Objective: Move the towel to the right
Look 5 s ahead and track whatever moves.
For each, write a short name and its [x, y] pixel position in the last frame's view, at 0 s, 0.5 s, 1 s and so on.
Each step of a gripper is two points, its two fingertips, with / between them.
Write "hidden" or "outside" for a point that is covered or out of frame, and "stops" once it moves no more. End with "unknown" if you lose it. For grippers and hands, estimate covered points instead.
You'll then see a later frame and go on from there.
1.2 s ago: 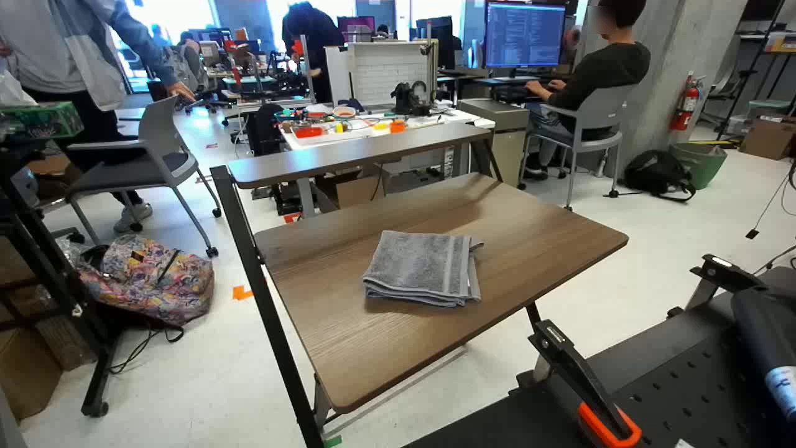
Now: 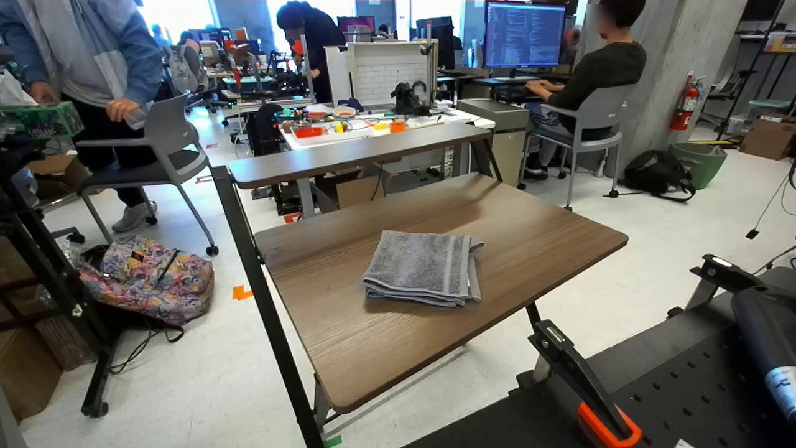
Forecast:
folded gray towel: [423, 268] [423, 268] [423, 268] [423, 268] [423, 268] [423, 268] [423, 268] [423, 268] [425, 266] [438, 257] [470, 240]
gripper: outside [703, 35]/[664, 41] [580, 125]/[533, 138] [500, 201]/[450, 215] [452, 222]/[404, 235] [444, 228]/[399, 240] [446, 228]/[401, 241] [453, 238]/[410, 253] [457, 248]/[417, 265] [463, 241]/[425, 257] [498, 227]/[462, 239]

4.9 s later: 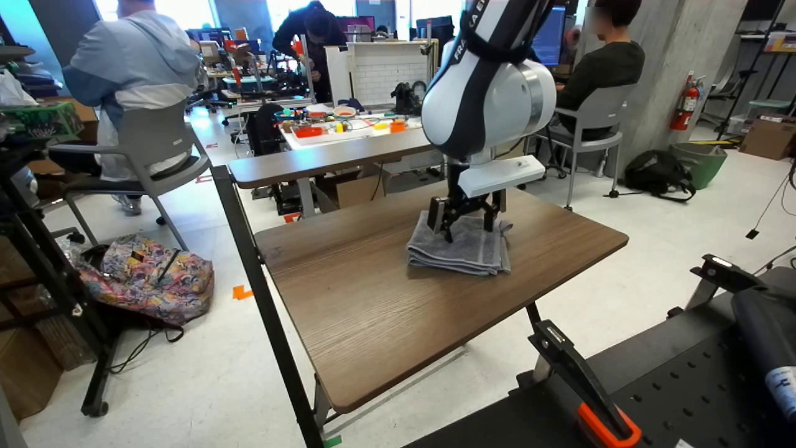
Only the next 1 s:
folded gray towel: [460, 244] [494, 229] [501, 223]
gripper: [487, 231]/[451, 244] [522, 219]/[486, 228] [529, 212]/[493, 220]

